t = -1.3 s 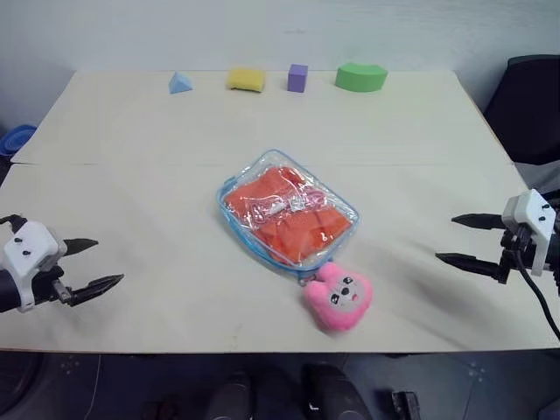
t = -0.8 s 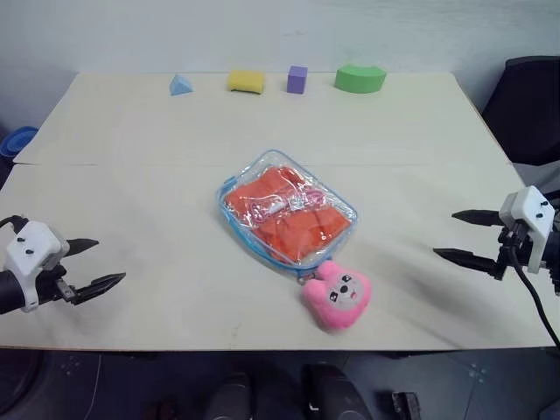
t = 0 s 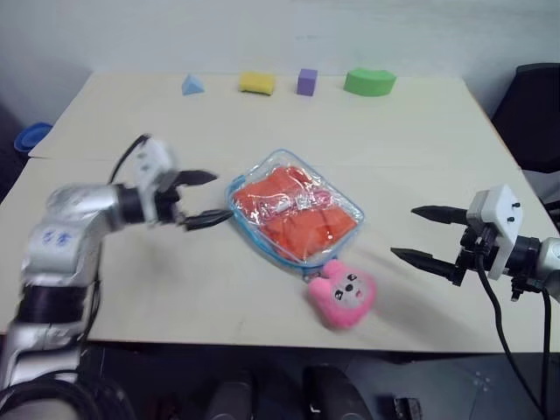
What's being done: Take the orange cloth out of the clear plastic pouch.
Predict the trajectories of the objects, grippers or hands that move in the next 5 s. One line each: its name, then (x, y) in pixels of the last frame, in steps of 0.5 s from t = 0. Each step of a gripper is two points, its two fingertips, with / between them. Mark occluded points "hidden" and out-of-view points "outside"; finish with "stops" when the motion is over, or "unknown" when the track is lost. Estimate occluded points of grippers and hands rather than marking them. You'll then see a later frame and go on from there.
clear plastic pouch with blue trim: (290, 212) (290, 212) (290, 212) (290, 212) (290, 212) (297, 210) (297, 210) (288, 213) (279, 222) (276, 226) (274, 227)
orange cloth: (290, 213) (290, 213) (290, 213) (290, 213) (290, 213) (297, 210) (297, 210) (287, 214) (278, 221) (276, 226) (275, 227)
pink cord in clear wrapper: (293, 203) (248, 188) (204, 172) (123, 178) (89, 213) (93, 220) (81, 222) (74, 227) (77, 226) stops
left gripper: (218, 177)/(234, 213) (197, 180)/(208, 204) (177, 183)/(183, 196) (121, 202)/(123, 207) (99, 226)/(101, 230) (137, 184)/(156, 222) (212, 194)/(216, 212) (233, 216)/(231, 224) (231, 240)/(230, 248) (224, 247)/(226, 262) (206, 244)/(213, 270)
right gripper: (410, 210)/(390, 249) (387, 209)/(369, 250) (364, 208)/(348, 250) (344, 210)/(330, 252) (341, 205)/(329, 246) (360, 209)/(345, 250) (377, 212)/(354, 251) (375, 217)/(353, 257) (369, 224)/(350, 264) (369, 252)/(354, 286) (372, 294)/(361, 318)

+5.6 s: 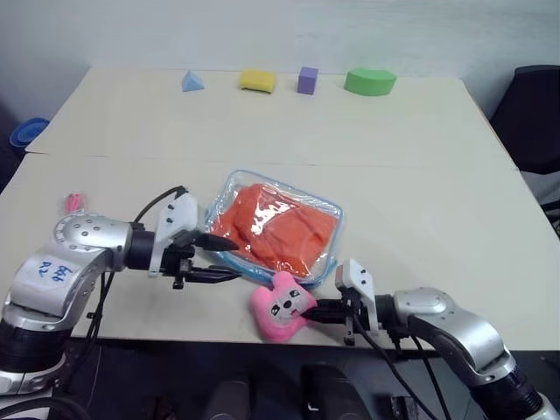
clear plastic pouch with blue trim: (274, 229) (274, 229) (274, 229) (272, 228) (272, 228) (295, 226) (295, 229) (296, 230) (298, 230) (303, 228) (318, 218)
orange cloth: (275, 228) (275, 228) (275, 228) (272, 228) (274, 227) (293, 225) (294, 228) (295, 230) (297, 230) (301, 227) (315, 218)
pink plush bunny charm: (283, 308) (291, 310) (297, 311) (297, 313) (292, 310) (221, 286) (200, 273) (200, 271) (200, 271) (200, 271) (223, 272)
left gripper: (240, 248)/(242, 275) (285, 263)/(282, 293) (290, 292)/(281, 319) (288, 307)/(287, 313) (284, 304)/(283, 309) (211, 278)/(210, 283) (186, 261)/(189, 273) (208, 223)/(211, 245) (246, 234)/(243, 259) (260, 249)/(257, 259) (288, 229)/(288, 235)
right gripper: (305, 305)/(300, 315) (324, 299)/(319, 327) (351, 249)/(349, 277) (326, 253)/(332, 278) (322, 264)/(326, 271) (350, 254)/(353, 258) (357, 246)/(361, 260) (367, 247)/(364, 283) (366, 254)/(358, 298) (364, 258)/(355, 301) (346, 239)/(331, 281)

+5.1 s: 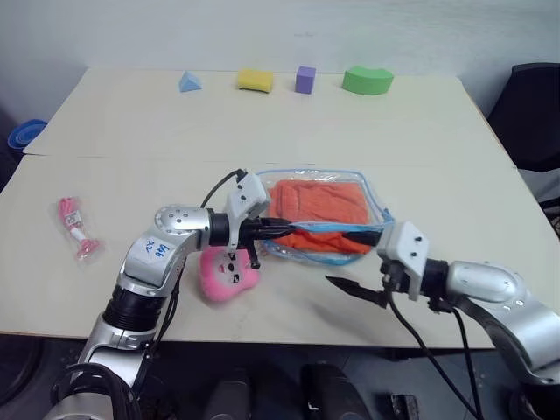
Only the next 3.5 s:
orange cloth: (318, 216) (319, 214) (320, 213) (318, 209) (335, 243) (356, 286) (397, 248) (433, 216)
pink plush bunny charm: (228, 272) (231, 270) (231, 270) (235, 267) (244, 259) (254, 249) (248, 263) (245, 273)
left gripper: (295, 224)/(295, 230) (298, 228)/(298, 234) (300, 222)/(300, 228) (304, 219)/(303, 225) (295, 216)/(295, 221) (285, 213)/(285, 217) (280, 235)/(280, 241) (278, 253)/(279, 258)
right gripper: (341, 234)/(325, 276) (334, 229)/(318, 245) (326, 231)/(318, 252) (318, 228)/(316, 240) (348, 258)/(349, 266) (385, 295)/(390, 301) (419, 261)/(420, 267) (450, 234)/(447, 241)

